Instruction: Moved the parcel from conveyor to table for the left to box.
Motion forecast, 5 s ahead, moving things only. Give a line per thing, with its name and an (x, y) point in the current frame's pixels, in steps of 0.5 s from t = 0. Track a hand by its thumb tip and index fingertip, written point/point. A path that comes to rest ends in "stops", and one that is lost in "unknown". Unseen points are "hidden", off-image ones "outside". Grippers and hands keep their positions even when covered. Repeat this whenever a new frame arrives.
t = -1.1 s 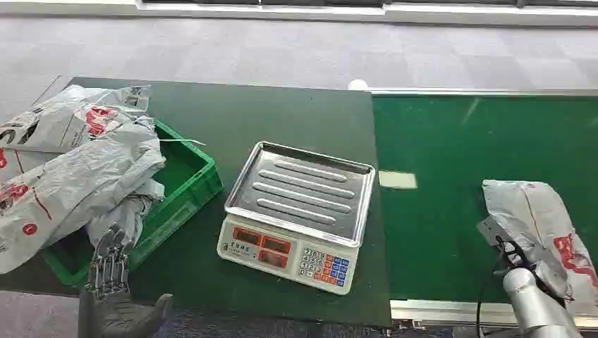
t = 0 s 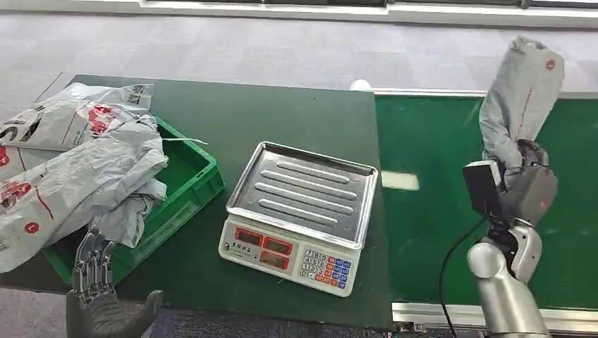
grey plastic parcel with red print: (520, 118) (329, 141) (288, 186) (311, 188) (314, 186) (315, 186) (315, 186) (315, 187) (311, 189) (278, 148) (190, 74)
left robot hand: (158, 293)/(111, 243) (157, 293)/(110, 238) (150, 289)/(101, 238) (147, 288)/(98, 240) (159, 258)/(99, 199) (176, 232)/(119, 166) (242, 211)/(224, 151) (308, 204)/(322, 164) (317, 210)/(326, 190) (286, 162)/(286, 142) (199, 84)/(187, 59)
right robot hand: (506, 168)/(520, 143) (352, 178)/(352, 150) (313, 207)/(310, 186) (322, 208)/(322, 191) (366, 203)/(360, 167) (403, 196)/(440, 157) (444, 204)/(514, 183) (470, 212)/(542, 204) (463, 209)/(535, 199) (455, 213)/(526, 201) (454, 219)/(528, 207)

